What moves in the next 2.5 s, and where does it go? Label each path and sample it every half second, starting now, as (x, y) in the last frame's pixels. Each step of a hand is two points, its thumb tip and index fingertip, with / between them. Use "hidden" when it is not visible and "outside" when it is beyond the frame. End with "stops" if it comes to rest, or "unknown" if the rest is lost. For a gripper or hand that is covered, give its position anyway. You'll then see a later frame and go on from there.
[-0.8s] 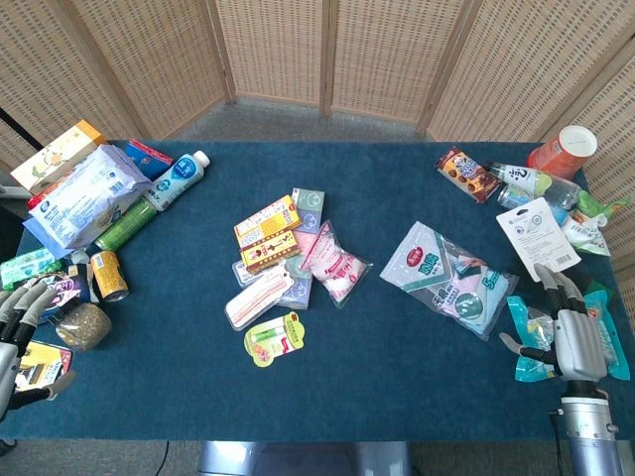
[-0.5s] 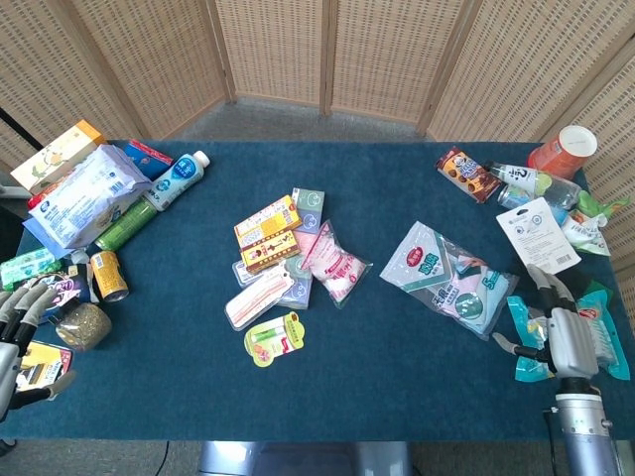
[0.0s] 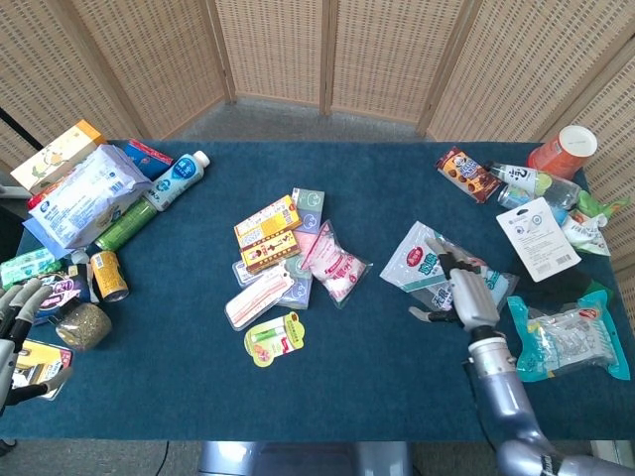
pink and white plastic packet: (334, 265) (334, 265) (333, 264) (334, 270) (342, 269) (351, 253)
left robot hand: (71, 369)/(52, 288) (60, 363)/(33, 281) (58, 359)/(30, 279) (56, 357)/(28, 277) (57, 357)/(29, 277) (61, 358)/(34, 278)
right robot hand: (410, 308)/(427, 239) (345, 298)/(357, 234) (329, 292)/(342, 230) (320, 287)/(333, 235) (330, 276)/(342, 234) (340, 261)/(352, 215)

